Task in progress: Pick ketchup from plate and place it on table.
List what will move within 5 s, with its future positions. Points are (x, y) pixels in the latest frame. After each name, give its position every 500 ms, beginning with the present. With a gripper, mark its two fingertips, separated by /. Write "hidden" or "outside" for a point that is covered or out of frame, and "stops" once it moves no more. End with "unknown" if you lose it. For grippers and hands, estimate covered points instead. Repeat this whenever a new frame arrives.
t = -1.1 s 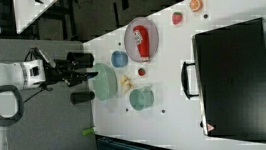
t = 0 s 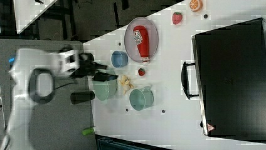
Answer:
red ketchup bottle: (142, 43) (142, 43) (142, 43) (142, 43) (142, 42) (142, 42) (141, 42) (131, 51) (119, 61) (122, 70) (140, 78)
black robot gripper: (118, 77)/(108, 67) (137, 71)/(132, 67) (144, 58)/(141, 57) (147, 49)/(143, 47) (149, 46)/(145, 45) (150, 43)/(146, 42) (149, 44)/(145, 42) (140, 54)/(135, 54) (129, 64)/(121, 66) (131, 74)/(123, 76) (144, 81)/(139, 82)

